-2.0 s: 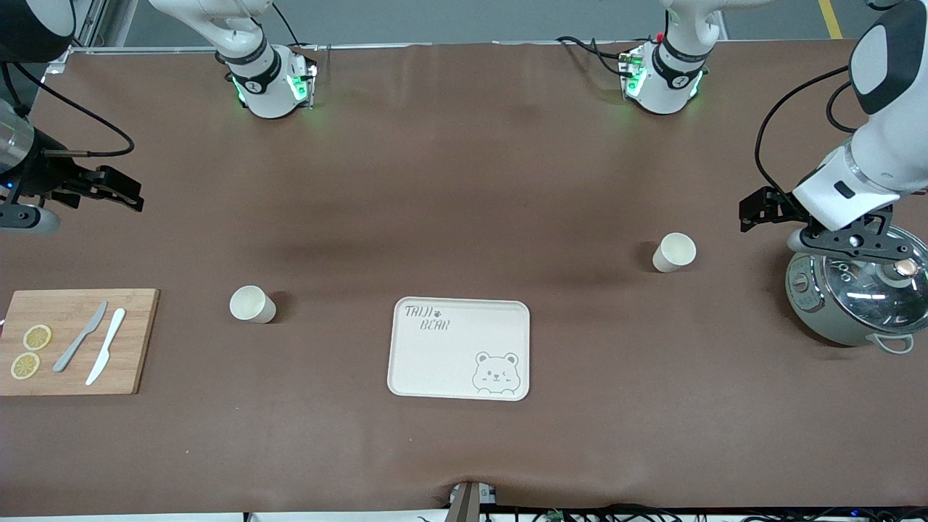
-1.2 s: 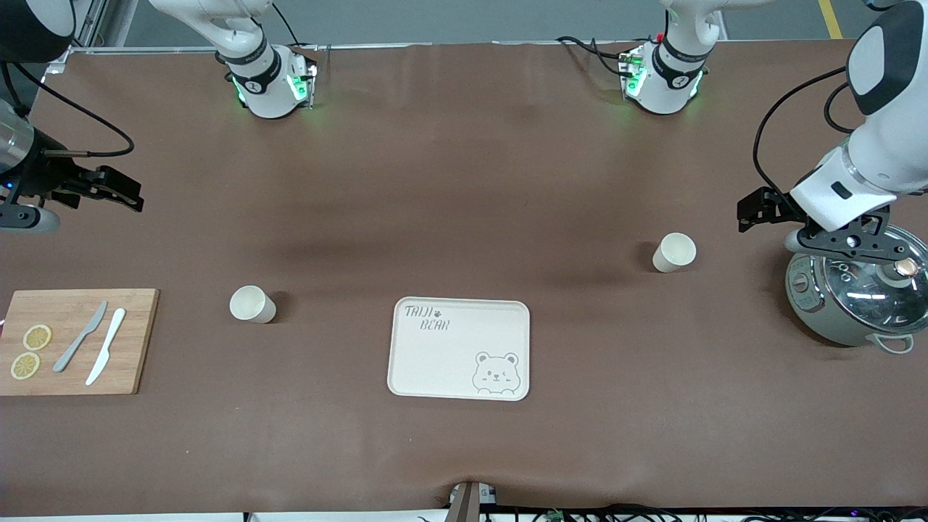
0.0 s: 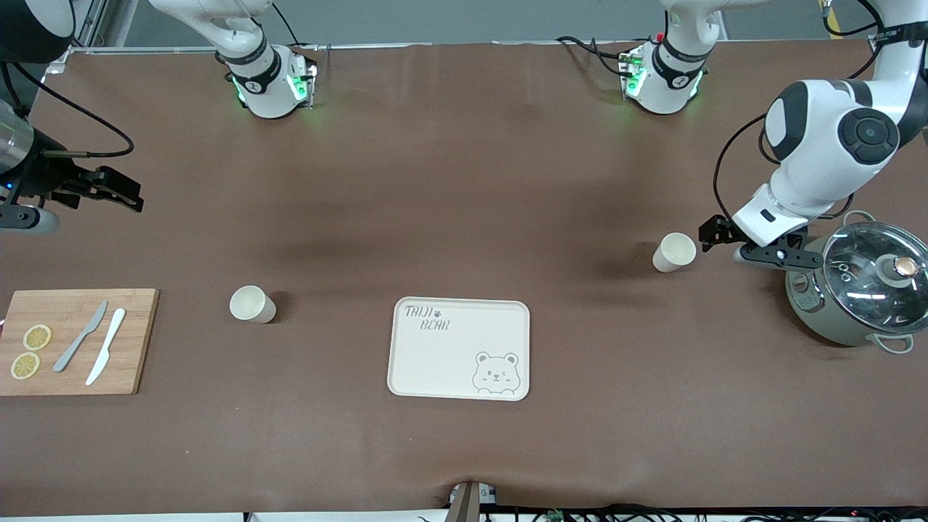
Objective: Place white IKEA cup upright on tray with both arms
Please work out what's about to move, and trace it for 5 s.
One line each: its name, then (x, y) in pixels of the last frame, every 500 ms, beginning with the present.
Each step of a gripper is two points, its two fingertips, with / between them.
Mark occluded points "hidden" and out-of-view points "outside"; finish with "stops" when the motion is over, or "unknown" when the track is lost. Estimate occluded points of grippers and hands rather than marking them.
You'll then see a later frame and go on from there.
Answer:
white cup: (674, 252) (674, 252) (674, 252) (674, 252) (674, 252) (674, 252) (674, 252) (674, 252) (678, 252) (676, 255) (650, 266)
robot's left gripper: (707, 248)/(752, 254) (700, 248)/(744, 253) (687, 250)/(729, 255) (678, 252)/(717, 257) (673, 251)/(712, 257) (668, 252)/(706, 258) (671, 251)/(708, 257) (677, 252)/(712, 257) (687, 257)/(695, 257) (688, 258)/(690, 258) (670, 271)/(672, 272)

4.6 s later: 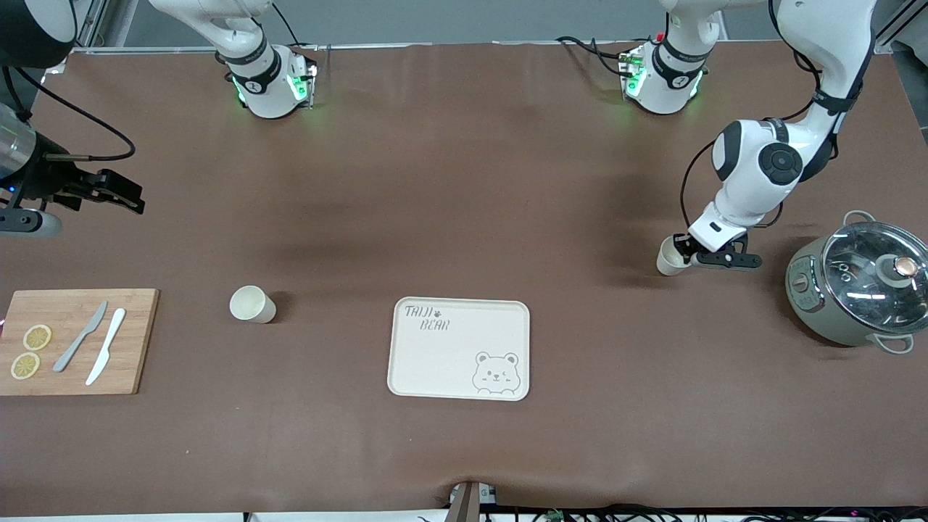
white cup: (676, 255) (641, 270) (604, 282) (563, 291) (532, 299) (522, 306) (513, 313) (508, 317) stops
robot's left gripper: (687, 260)/(689, 260) (661, 274)/(663, 274) (615, 291)/(617, 291) (579, 302)/(581, 302) (543, 302)/(546, 302) (517, 310)/(519, 310) (516, 319)/(519, 319) stops

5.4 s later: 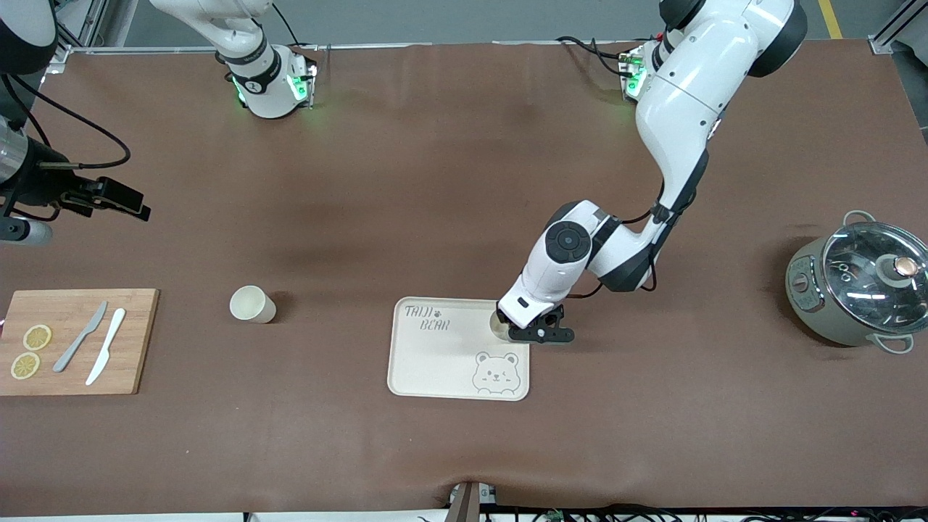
robot's left gripper: (511, 324)/(530, 325) (503, 323)/(538, 325) (507, 327)/(541, 328) (507, 329)/(542, 331) (519, 329)/(556, 329) (541, 325)/(585, 324) (621, 322)/(670, 325) (688, 315)/(739, 319) (718, 296)/(773, 301) (738, 269)/(796, 274) (764, 240)/(822, 247)
robot's right gripper: (95, 212)/(147, 215) (95, 212)/(147, 216) (96, 215)/(148, 218) (97, 216)/(149, 220) (98, 217)/(149, 221) (100, 219)/(151, 223) (94, 220)/(148, 223) (121, 248)/(175, 248) (140, 270)/(191, 270) (165, 285)/(212, 284) (182, 295)/(226, 294)

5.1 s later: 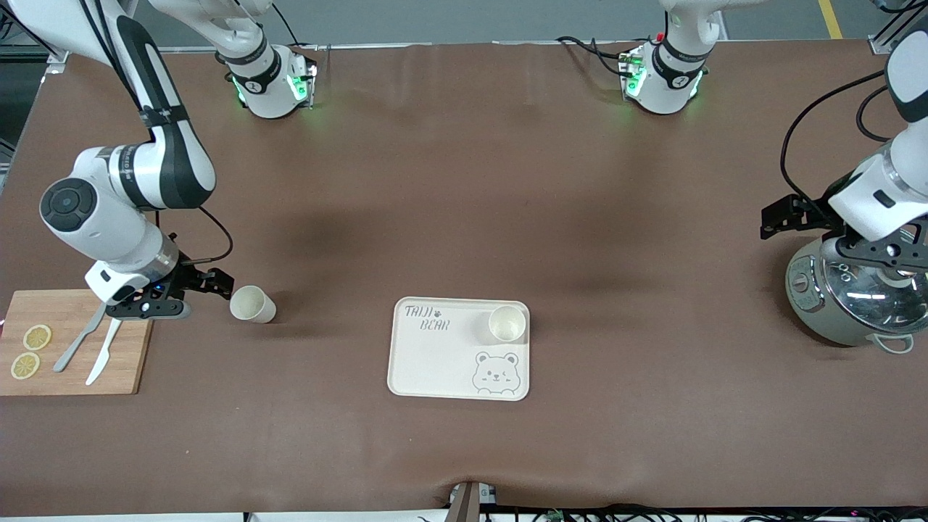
white cup: (252, 304) (252, 304) (252, 304) (252, 304) (252, 304) (252, 304) (248, 306) (242, 306) (249, 300) (293, 294) (337, 289)
robot's left gripper: (765, 233)/(822, 241) (755, 210)/(812, 220) (743, 202)/(800, 213) (747, 198)/(805, 209) (751, 198)/(808, 209) (753, 199)/(810, 209) (755, 202)/(811, 212) (754, 205)/(811, 215) (754, 209)/(811, 219) (753, 218)/(810, 228) (752, 219)/(809, 229)
robot's right gripper: (184, 297)/(227, 295) (189, 303)/(231, 301) (199, 307)/(239, 305) (205, 309)/(245, 307) (208, 310)/(247, 308) (213, 311)/(247, 308) (227, 311)/(237, 310) (231, 312)/(232, 312) (208, 297)/(210, 297) (233, 281)/(235, 281) (311, 277)/(312, 278)

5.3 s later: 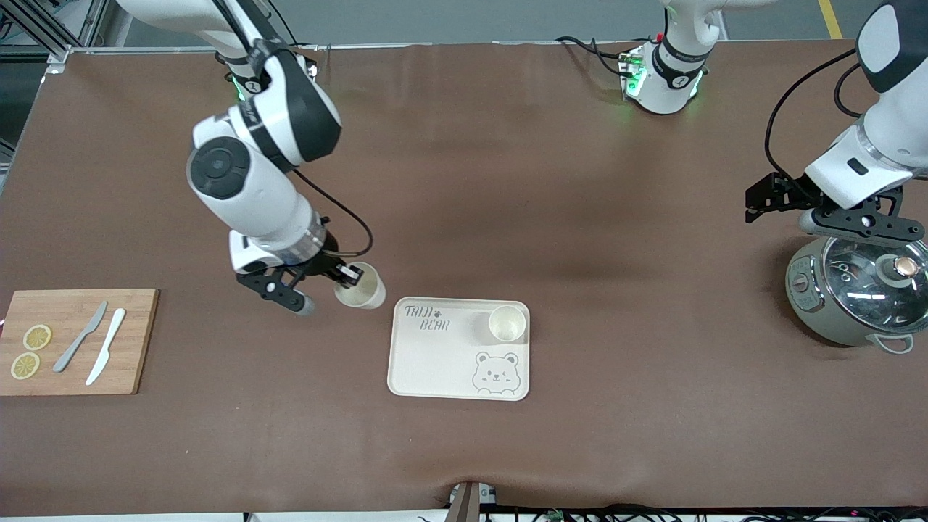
white cup: (360, 286) (398, 305) (422, 321) (421, 327) stops
robot's right gripper: (347, 281)/(349, 282) (398, 300)/(400, 301) (413, 314)/(414, 315) (410, 321)/(411, 322) (411, 326)/(412, 326) (405, 326)/(411, 330) (392, 319)/(421, 339) (383, 306)/(416, 330) (304, 269)/(348, 290) (163, 248)/(216, 259) (100, 233)/(155, 238)

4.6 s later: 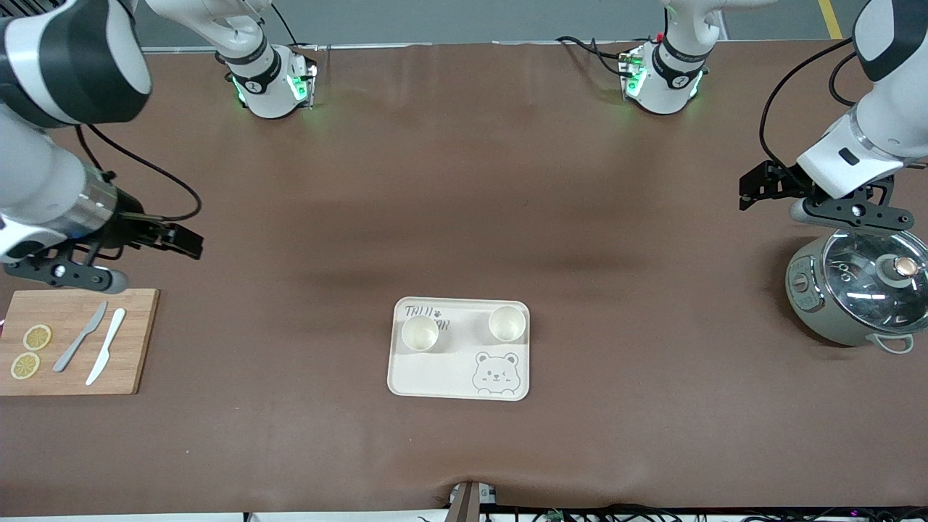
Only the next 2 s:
robot's left gripper: (743, 206)/(799, 216) (751, 199)/(809, 209) (757, 199)/(816, 209) stops
robot's right gripper: (144, 244)/(199, 253) (93, 233)/(149, 237) stops

